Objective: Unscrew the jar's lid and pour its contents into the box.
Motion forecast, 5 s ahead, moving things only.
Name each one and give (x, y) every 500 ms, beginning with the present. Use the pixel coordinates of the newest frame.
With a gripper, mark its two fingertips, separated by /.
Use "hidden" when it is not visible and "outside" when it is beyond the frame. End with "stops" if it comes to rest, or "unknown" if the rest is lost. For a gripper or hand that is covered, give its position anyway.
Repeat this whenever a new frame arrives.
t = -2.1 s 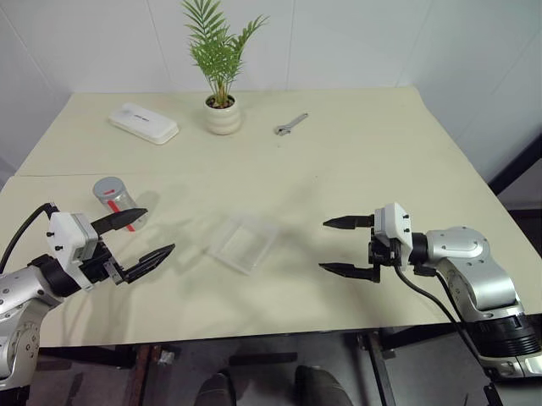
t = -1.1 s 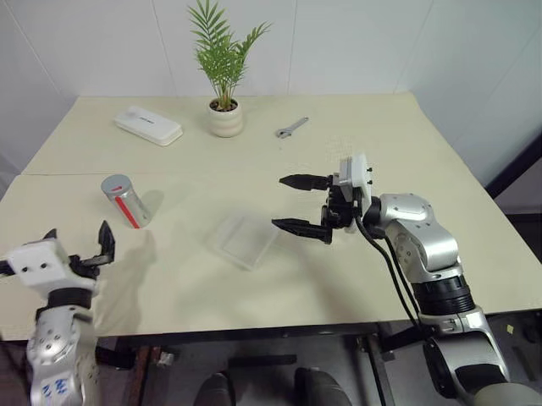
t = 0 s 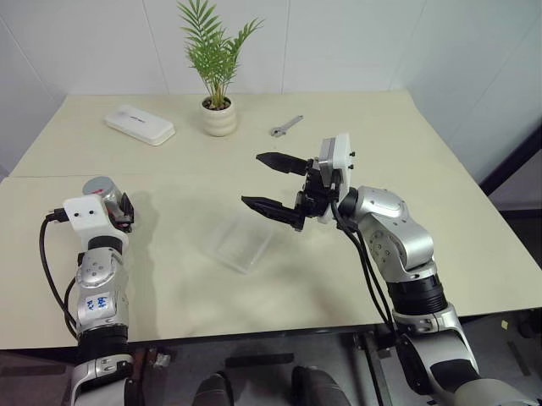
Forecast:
silver jar with red stripe: (110, 205) (135, 201) (204, 194) (221, 199) (223, 199) (227, 207) (235, 215) (236, 215) stops
gray lid with red arrow: (98, 188) (127, 183) (199, 173) (218, 177) (220, 177) (224, 184) (232, 191) stops
left gripper: (91, 197)/(124, 192) (118, 190)/(149, 190) (196, 180)/(220, 193) (213, 187)/(234, 205) (214, 185)/(235, 204) (222, 191)/(243, 210) (232, 197)/(251, 220) (233, 198)/(252, 221) stops
right gripper: (256, 156)/(241, 197) (249, 151)/(232, 189) (215, 138)/(191, 174) (210, 155)/(184, 191) (212, 158)/(188, 190) (211, 168)/(202, 194) (215, 177)/(216, 210) (218, 173)/(219, 214) (206, 165)/(205, 214) (200, 159)/(189, 204) (274, 151)/(269, 190)

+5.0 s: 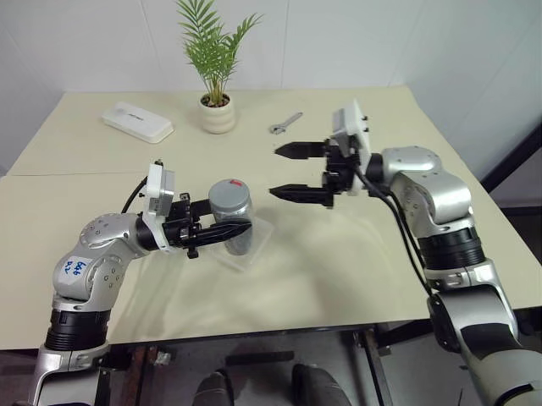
silver jar with red stripe: (235, 219) (233, 220) (235, 221) (234, 220) (232, 220) (231, 221) (231, 222) (229, 223) (216, 212) (203, 201) (180, 190)
gray lid with red arrow: (229, 195) (228, 196) (231, 197) (230, 195) (227, 196) (227, 197) (234, 182) (268, 130) (310, 170) (351, 209) hidden
left gripper: (232, 201)/(252, 223) (232, 203)/(251, 225) (234, 204)/(253, 226) (233, 203)/(251, 225) (230, 203)/(249, 225) (229, 204)/(249, 227) (230, 205)/(249, 227) (228, 206)/(246, 228) (216, 195)/(233, 215) (203, 185)/(220, 202) (181, 178)/(198, 188)
right gripper: (274, 151)/(269, 190) (247, 157)/(246, 200) (208, 167)/(201, 213) (235, 164)/(228, 204) (260, 156)/(254, 193) (238, 157)/(235, 199) (222, 159)/(216, 196) (251, 114)/(244, 138) (282, 150)/(273, 178) (313, 186)/(302, 219) (302, 203)/(293, 240)

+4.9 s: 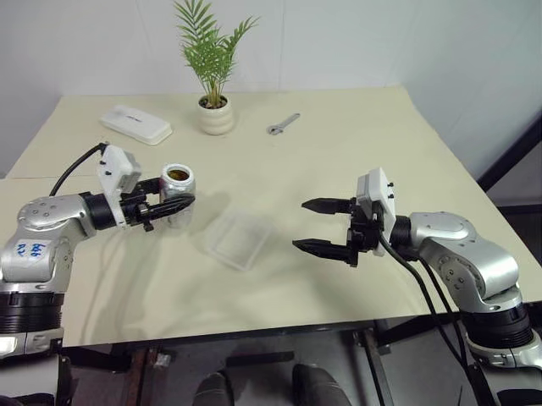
silver jar with red stripe: (178, 196) (187, 163) (218, 177) (198, 178) (177, 196) (180, 195) (188, 152) (207, 161) (175, 170) (115, 183) (93, 205)
left gripper: (180, 180)/(196, 197) (185, 168)/(206, 153) (220, 184)/(240, 179) (196, 180)/(215, 167) (167, 182)/(194, 192) (169, 181)/(196, 193) (188, 154)/(208, 144) (210, 168)/(229, 160) (170, 170)/(193, 166) (95, 174)/(127, 173) (71, 198)/(108, 193)
right gripper: (301, 205)/(292, 242) (309, 198)/(296, 231) (305, 195)/(290, 225) (306, 195)/(291, 226) (307, 198)/(292, 228) (307, 202)/(296, 237) (308, 205)/(298, 240) (308, 204)/(296, 237) (307, 203)/(296, 237) (305, 203)/(295, 239) (300, 201)/(292, 237)

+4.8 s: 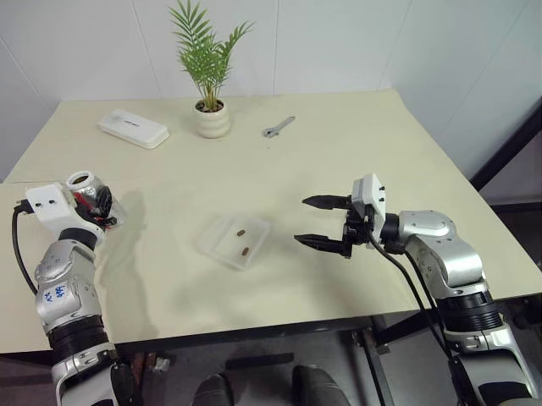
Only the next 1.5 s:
silver jar with red stripe: (96, 200) (89, 211) (78, 217) (68, 222)
brown capsule: (240, 233) (240, 233) (234, 235) (229, 237)
brown capsule: (245, 251) (245, 251) (239, 254) (234, 256)
left gripper: (75, 191)/(107, 186) (65, 209)/(110, 203) (47, 240)/(94, 246) (112, 222)/(143, 254)
right gripper: (302, 201)/(294, 237) (297, 200)/(288, 236) (294, 189)/(288, 231) (315, 200)/(313, 242)

